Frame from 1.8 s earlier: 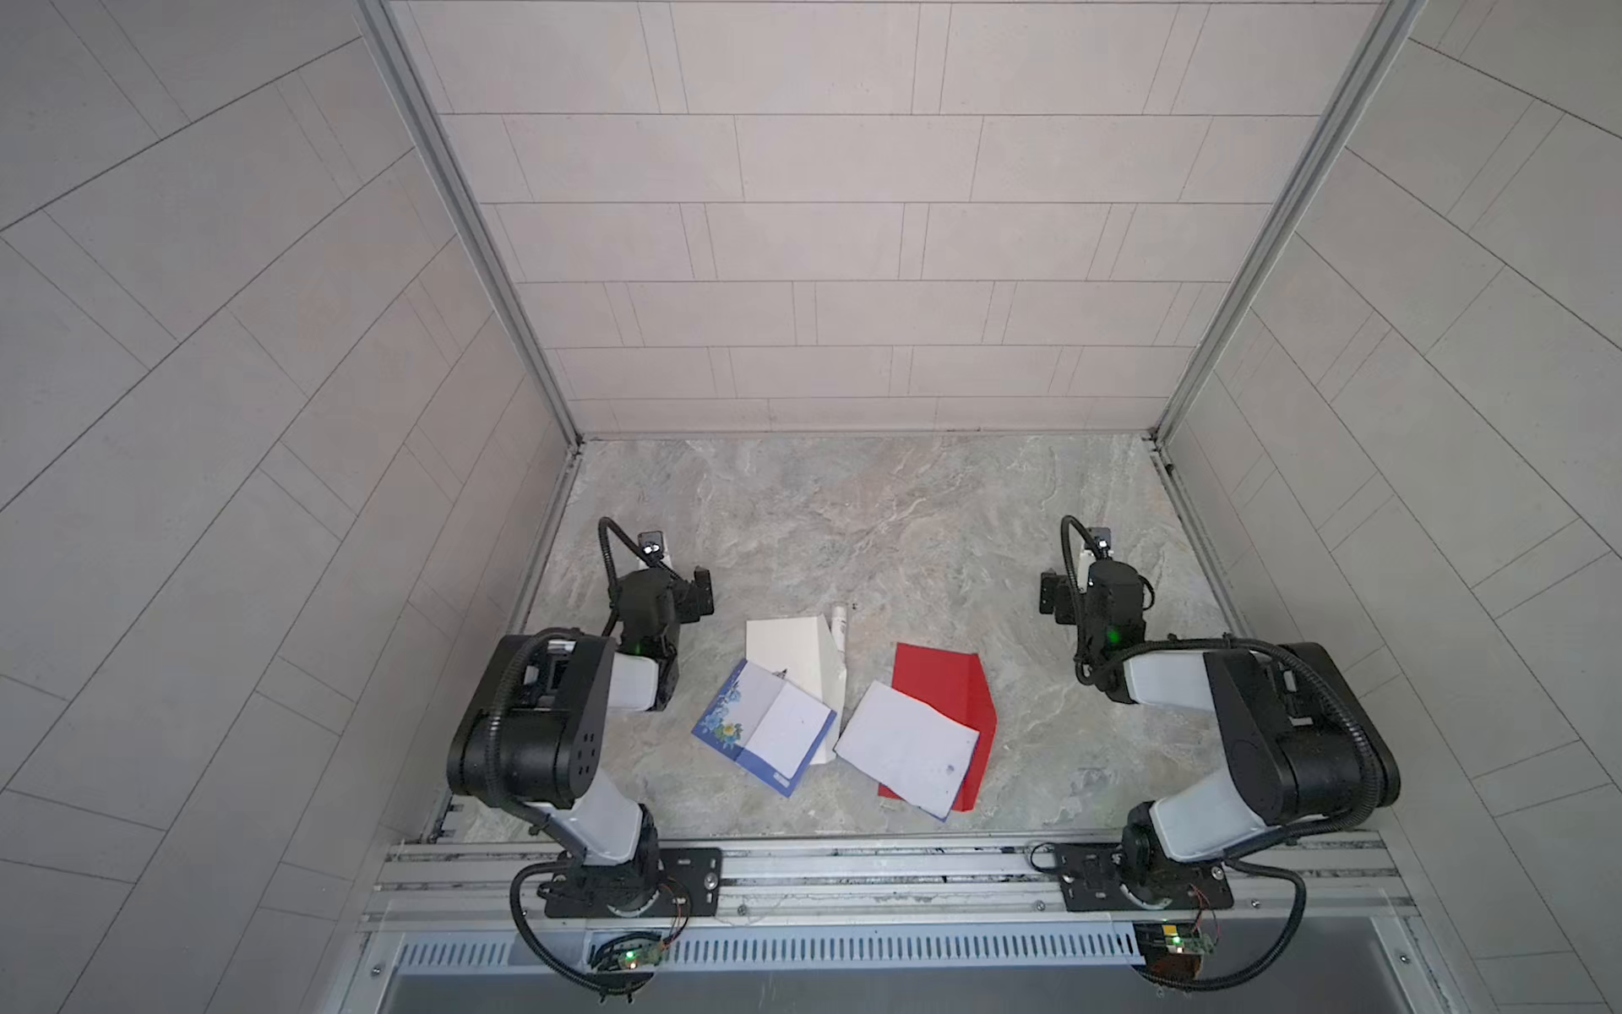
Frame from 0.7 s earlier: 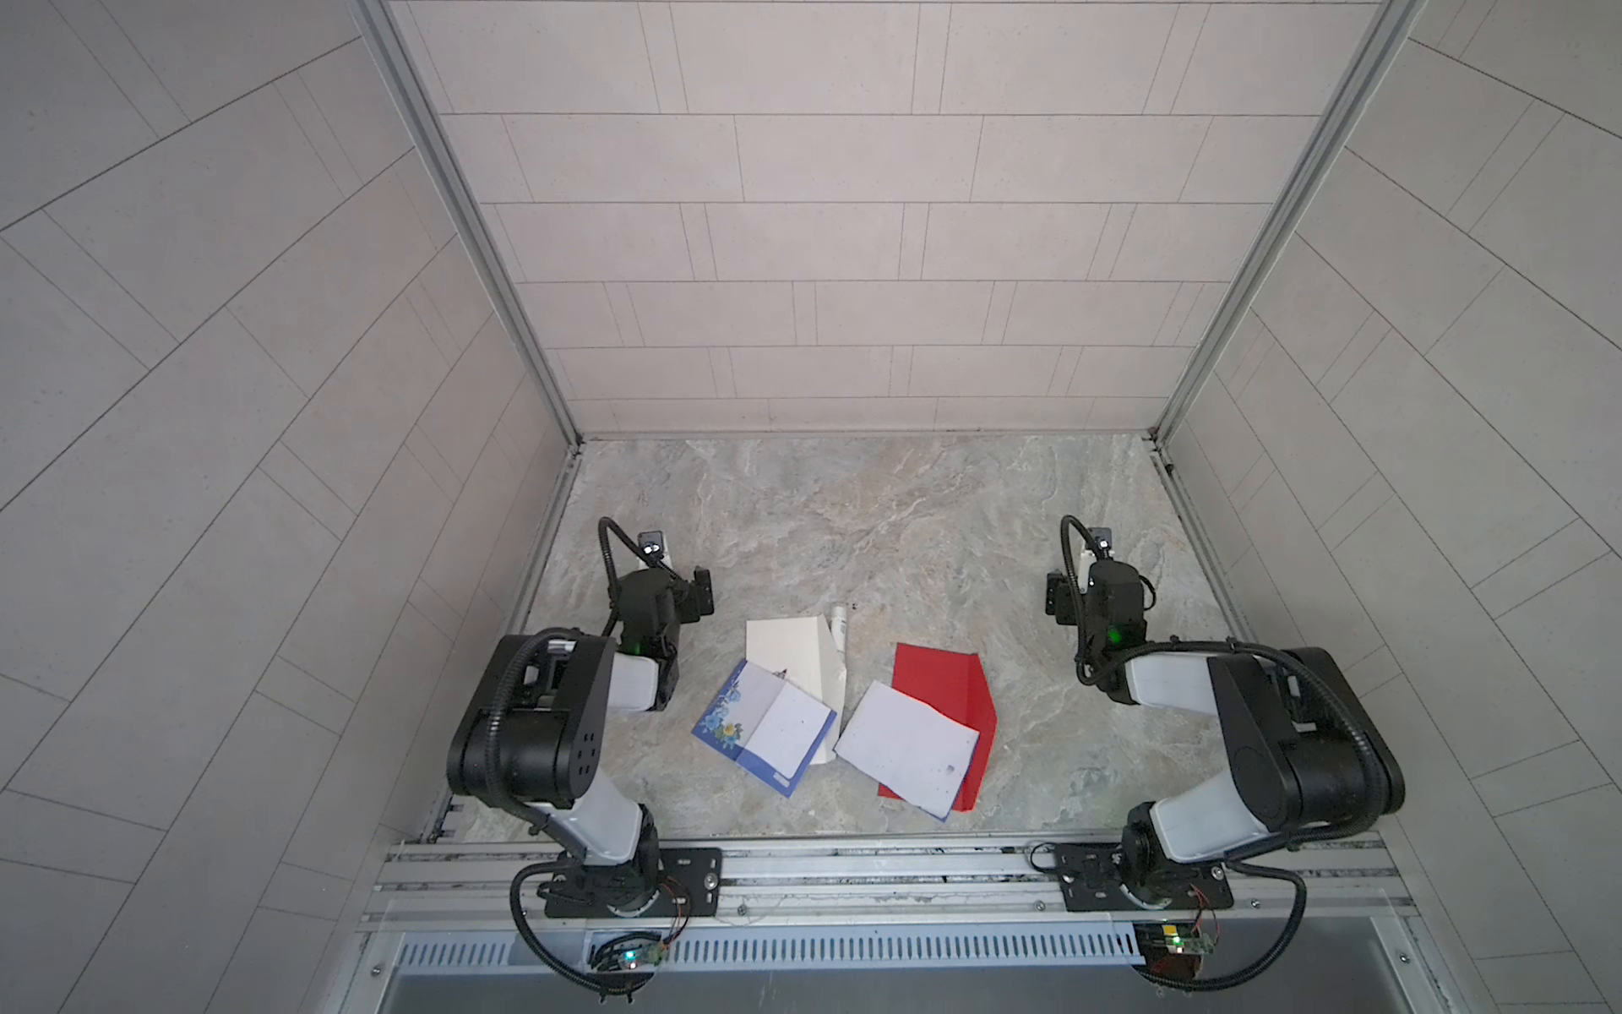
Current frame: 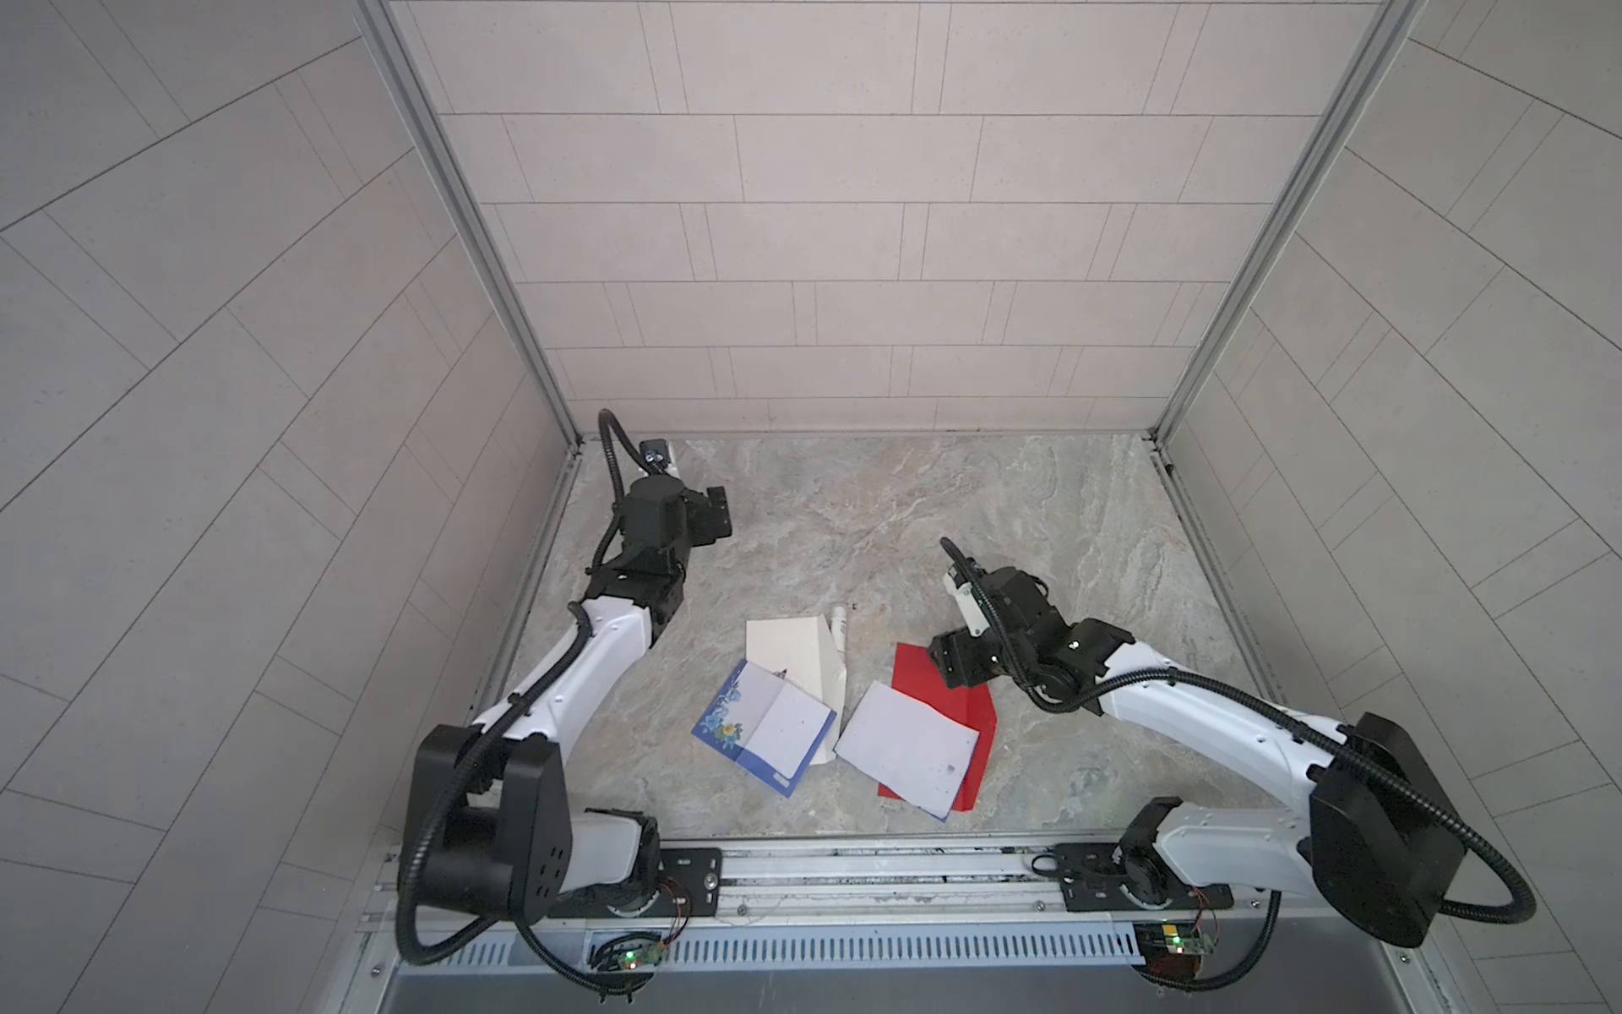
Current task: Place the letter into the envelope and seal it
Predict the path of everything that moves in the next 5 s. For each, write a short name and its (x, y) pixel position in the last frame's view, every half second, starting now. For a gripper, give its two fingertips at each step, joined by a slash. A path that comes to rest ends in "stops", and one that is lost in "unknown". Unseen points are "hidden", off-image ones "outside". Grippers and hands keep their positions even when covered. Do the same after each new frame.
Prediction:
white letter sheet: (907, 748) (907, 748) (907, 748) (907, 750) (909, 706) (910, 686) (904, 680) (900, 677) (917, 646) (953, 616) (947, 608)
red envelope: (938, 725) (938, 725) (938, 725) (938, 725) (940, 678) (934, 661) (924, 653) (920, 649) stops
left gripper: (720, 497)/(725, 532) (824, 584)/(816, 615) (908, 660)/(890, 687) (907, 681)/(887, 709) (915, 675)/(895, 701) (921, 691)/(901, 712) (920, 693)/(900, 713) (917, 690)/(900, 707) (925, 677)/(910, 692) (940, 616)/(930, 626) (945, 617)/(937, 626)
right gripper: (933, 649)/(948, 684) (931, 676)/(951, 710) (932, 707)/(954, 740) (936, 743)/(959, 777) (945, 687)/(954, 713) (946, 666)/(947, 687) (933, 658)/(933, 674) (925, 657)/(928, 672) (950, 629)/(956, 639) (963, 596)/(966, 603) (960, 586)/(963, 595)

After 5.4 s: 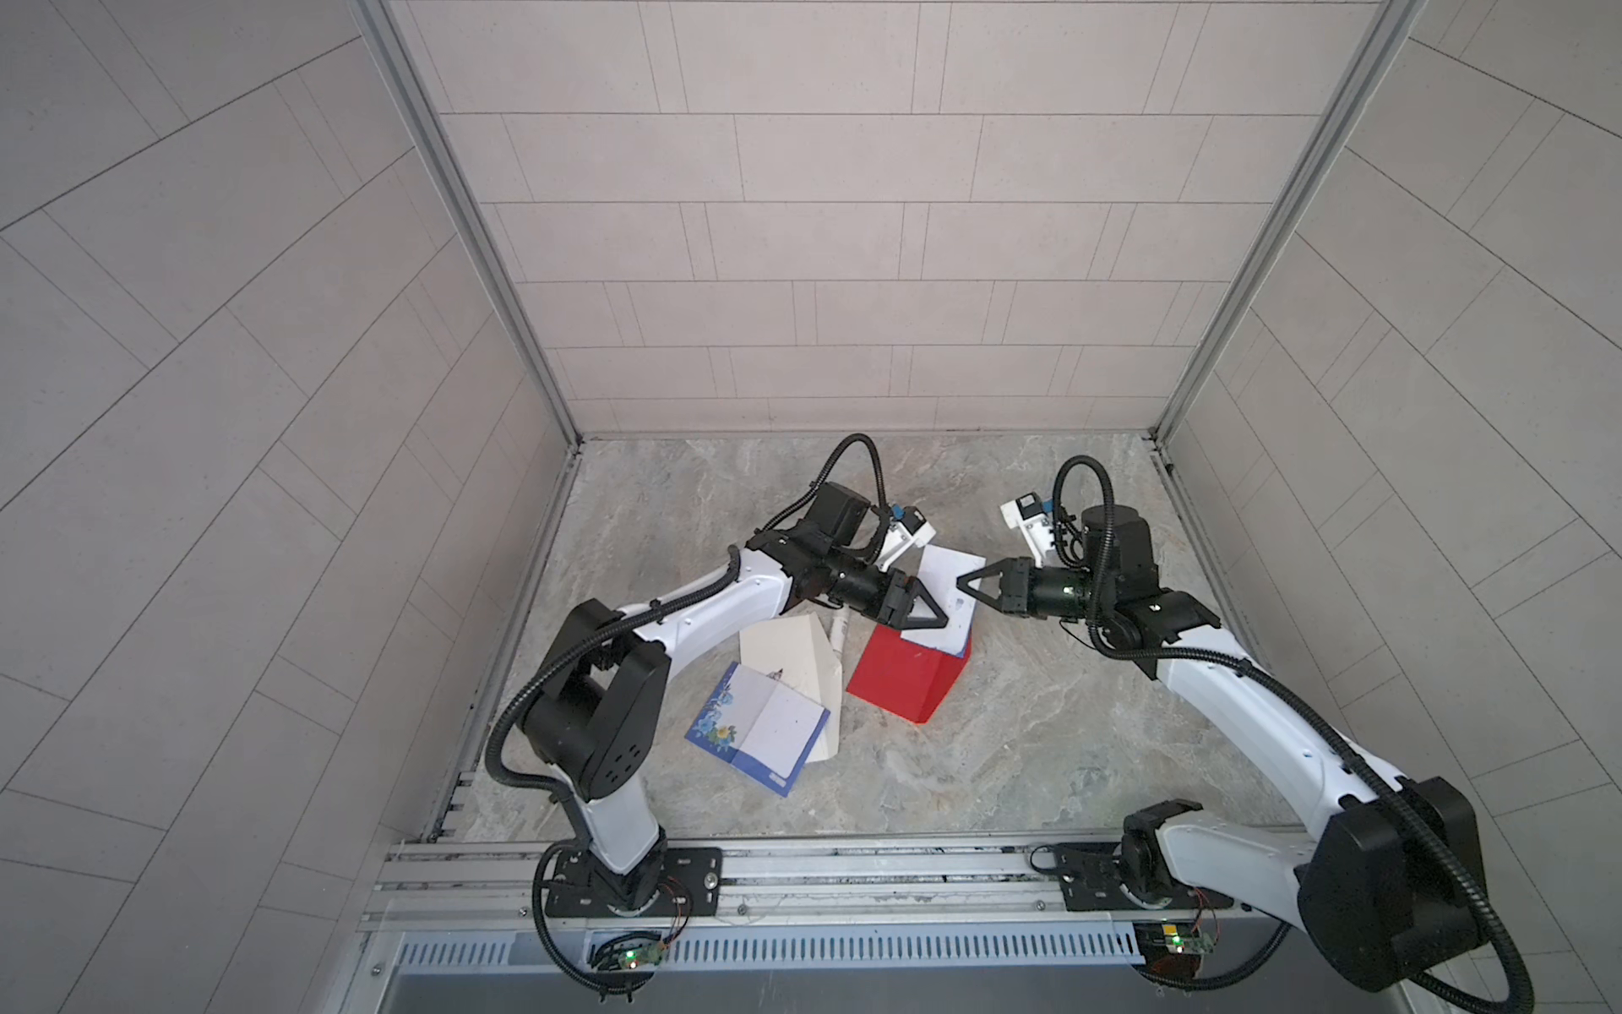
white letter sheet: (943, 601) (945, 578) (951, 559) (953, 557) (948, 559) (961, 598) (974, 658) (973, 683) (966, 662) (964, 651) (963, 647)
left gripper: (948, 619)/(943, 626) (944, 595)/(941, 603) (951, 577)/(949, 585) (955, 576)/(952, 583) (954, 580)/(951, 588) (928, 582)/(920, 592) (904, 605)/(894, 619) (901, 636)/(893, 650) (907, 642)/(899, 654) stops
right gripper: (958, 578)/(961, 588) (956, 581)/(959, 588) (960, 573)/(963, 581) (962, 569)/(965, 577) (961, 572)/(964, 579) (972, 608)/(974, 617) (984, 663)/(988, 674) (985, 686)/(990, 699) (977, 665)/(982, 677) (976, 654)/(981, 666) (977, 650)/(981, 663)

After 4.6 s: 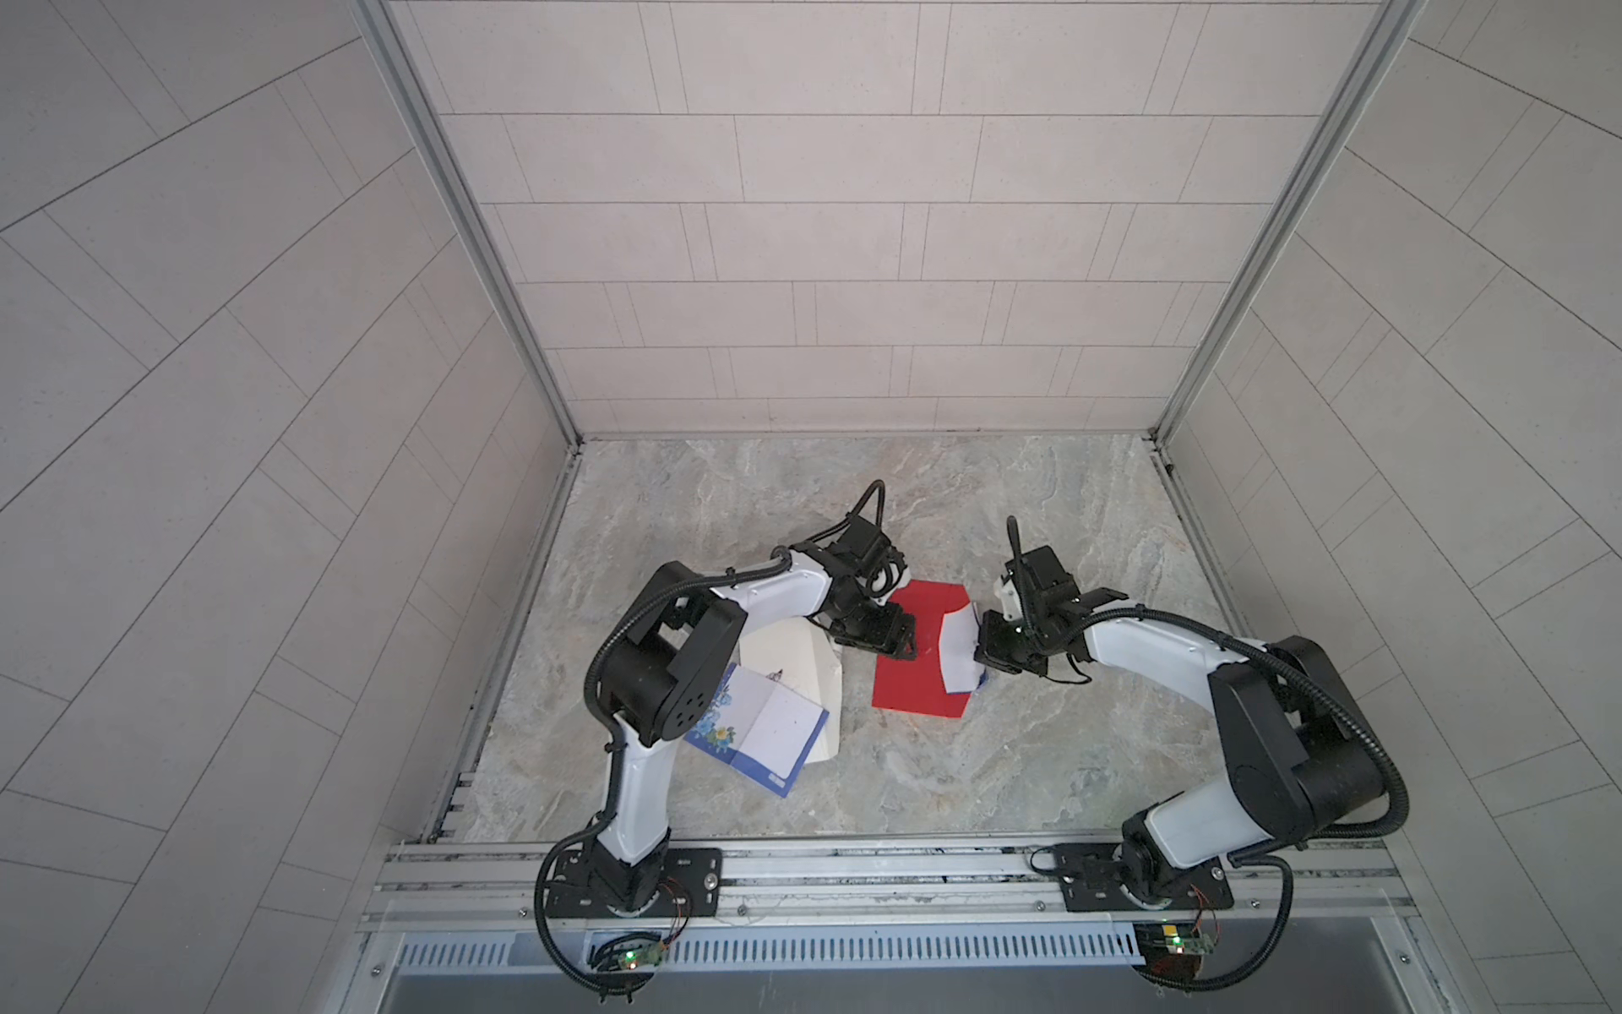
left gripper: (915, 646)/(907, 659) (918, 649)/(910, 662) (920, 652)/(912, 664) (921, 653)/(914, 664) (924, 650)/(916, 661) (926, 650)/(919, 660) (928, 653)/(920, 663) (933, 654)/(924, 664) (911, 618)/(901, 638) (895, 630)/(881, 649) (885, 654)/(867, 669)
right gripper: (976, 651)/(981, 664) (977, 650)/(981, 663) (976, 650)/(979, 662) (962, 651)/(967, 664) (952, 647)/(959, 660) (940, 639)/(949, 651) (926, 633)/(937, 645) (931, 629)/(942, 642) (955, 621)/(964, 639) (971, 615)/(977, 634) (983, 609)/(989, 628)

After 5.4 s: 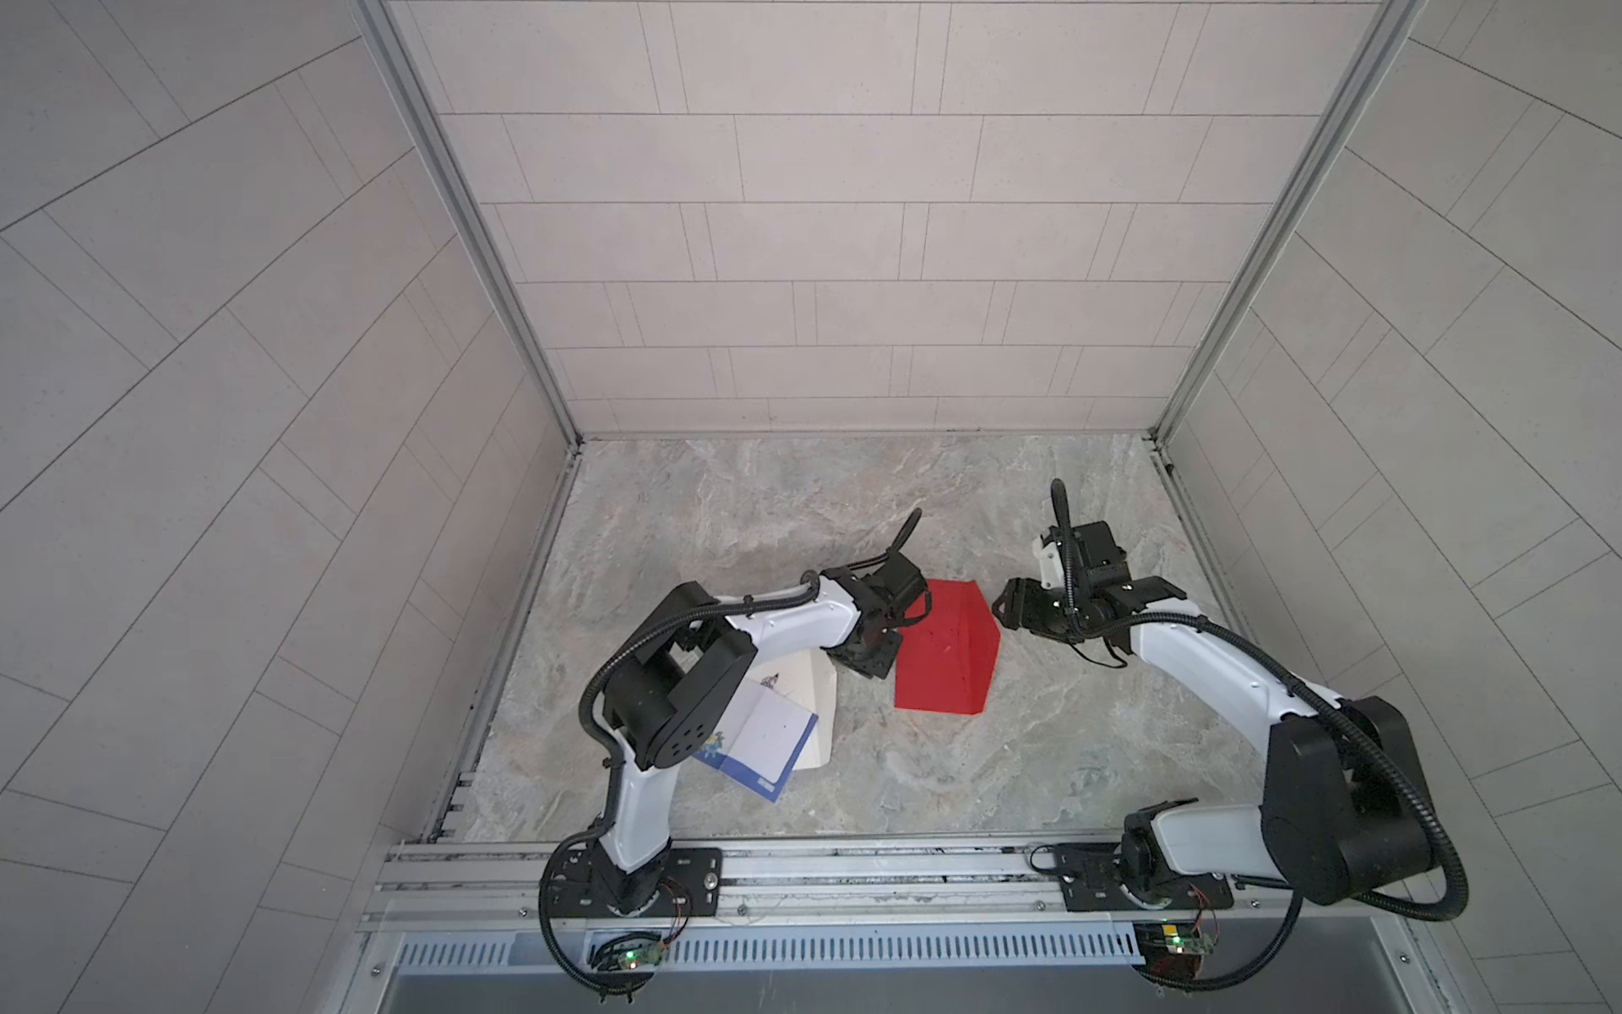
left gripper: (887, 664)/(869, 677) (890, 656)/(883, 668) (894, 643)/(899, 656) (894, 639)/(905, 651) (893, 639)/(906, 650) (899, 638)/(910, 649) (908, 637)/(919, 650) (911, 640)/(924, 653) stops
right gripper: (993, 603)/(1004, 624) (963, 600)/(975, 619) (929, 597)/(941, 613) (912, 599)/(925, 613) (908, 602)/(921, 615) (916, 601)/(928, 613) (928, 602)/(938, 614) (933, 604)/(943, 617) (935, 605)/(946, 618) (942, 603)/(952, 615) (955, 599)/(965, 611)

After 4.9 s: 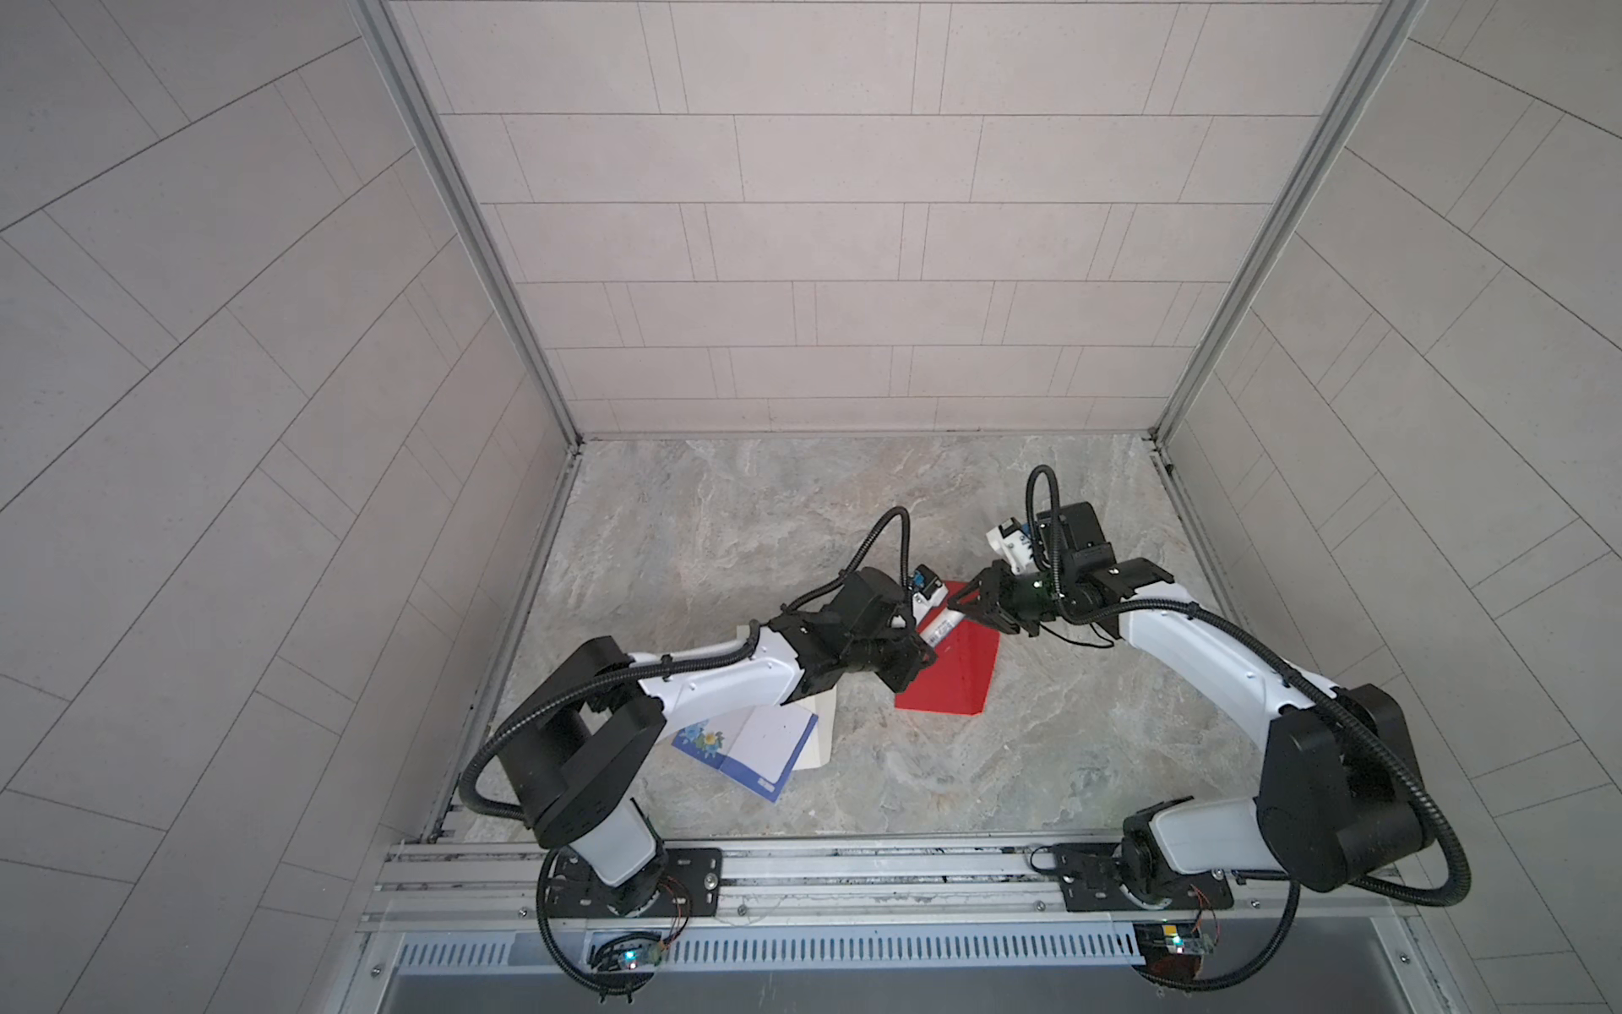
white glue stick: (940, 629) (929, 656) (922, 644) (910, 604) (909, 595) (920, 598) (922, 590) (935, 594) (932, 608) stops
left gripper: (922, 639)/(935, 651) (911, 663)/(922, 676) (906, 653)/(916, 666) (898, 621)/(912, 630) (898, 615)/(914, 622) (907, 617)/(925, 625) (907, 612)/(925, 620) (895, 572)/(891, 592) (931, 575)/(918, 596) stops
right gripper: (948, 601)/(958, 613) (984, 590)/(992, 600) (1035, 616)/(1043, 627) (1059, 651)/(1066, 666) (1029, 635)/(1038, 652) (943, 595)/(957, 617) (913, 594)/(926, 612) (926, 591)/(930, 607) (922, 599)/(927, 614) stops

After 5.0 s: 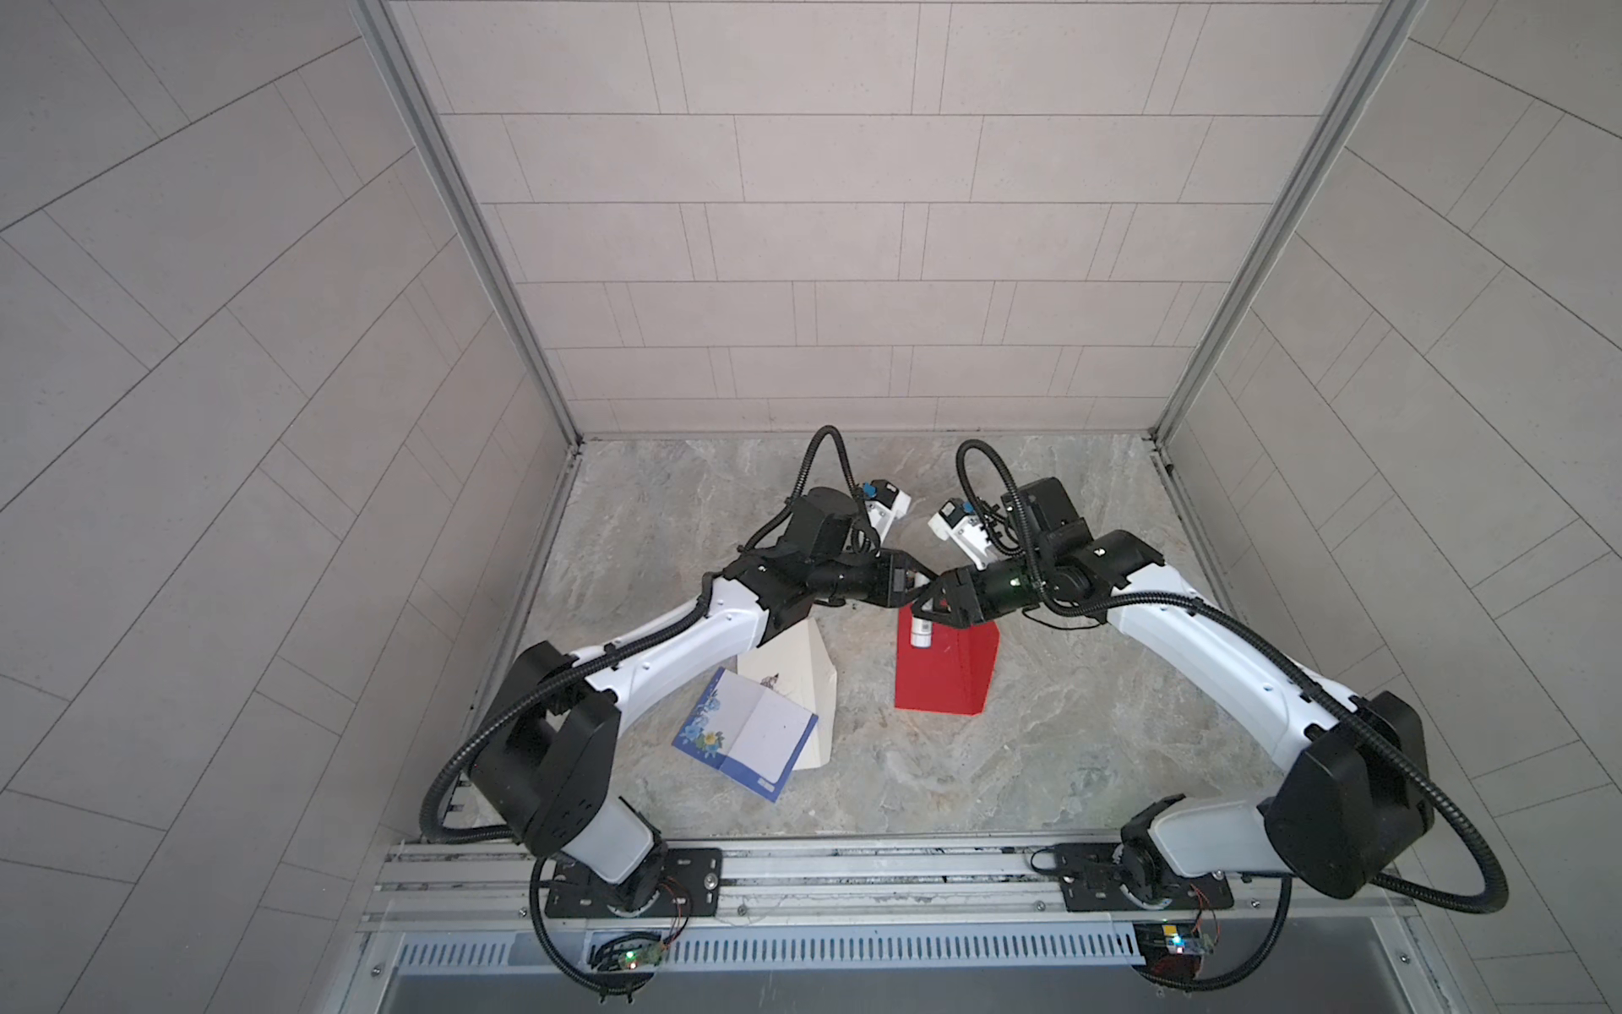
white glue stick: (920, 611) (895, 553) (910, 532) (907, 532) (905, 525) (905, 517) (915, 492) (920, 472) (924, 481) (928, 491) (930, 502)
left gripper: (933, 575)/(925, 596) (892, 520)/(877, 537) (907, 504)/(890, 525) (905, 504)/(890, 525) (912, 507)/(897, 527) (917, 507)/(900, 525) (925, 484)/(915, 497) (933, 456)/(920, 472) (936, 467)/(923, 482) (939, 477)/(926, 493) (940, 494)/(930, 507)
right gripper: (912, 603)/(922, 619) (922, 558)/(933, 575) (917, 548)/(925, 563) (915, 548)/(922, 563) (915, 537)/(920, 550) (910, 535)/(917, 548) (915, 520)/(917, 532) (912, 532)/(925, 553) (917, 528)/(925, 546) (921, 524)/(925, 540) (920, 540)/(922, 553)

